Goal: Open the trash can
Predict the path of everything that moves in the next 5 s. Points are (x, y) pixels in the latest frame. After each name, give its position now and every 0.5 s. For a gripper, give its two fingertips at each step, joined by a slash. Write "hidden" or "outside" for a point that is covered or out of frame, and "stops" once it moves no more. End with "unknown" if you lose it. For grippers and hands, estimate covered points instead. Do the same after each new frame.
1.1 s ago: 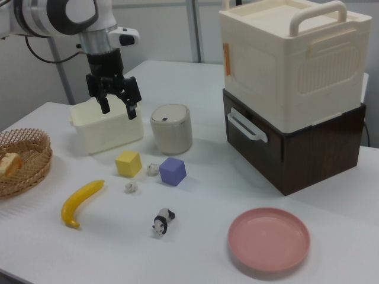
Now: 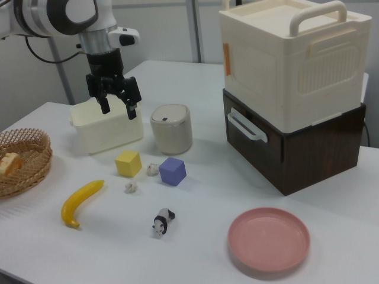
gripper: (133, 118)/(109, 113) (133, 118)/(107, 114) (132, 123)/(106, 119) (131, 122)/(105, 119) (132, 120)/(106, 116) (125, 122)/(115, 120) (120, 121)/(120, 121) (137, 107)/(137, 107) (152, 101)/(152, 101) (158, 107)/(158, 107) (167, 112)/(167, 112)

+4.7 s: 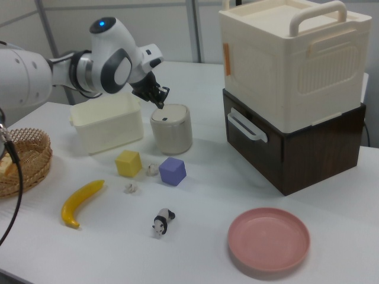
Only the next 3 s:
small beige trash can: (172, 129) (172, 129) (172, 125) (172, 120) stops
gripper: (162, 107)/(162, 107) (167, 114)/(167, 114) (168, 116)/(168, 116) (164, 102)/(163, 102) (141, 99)/(141, 99) (119, 106)/(117, 106) (124, 114)/(105, 113)

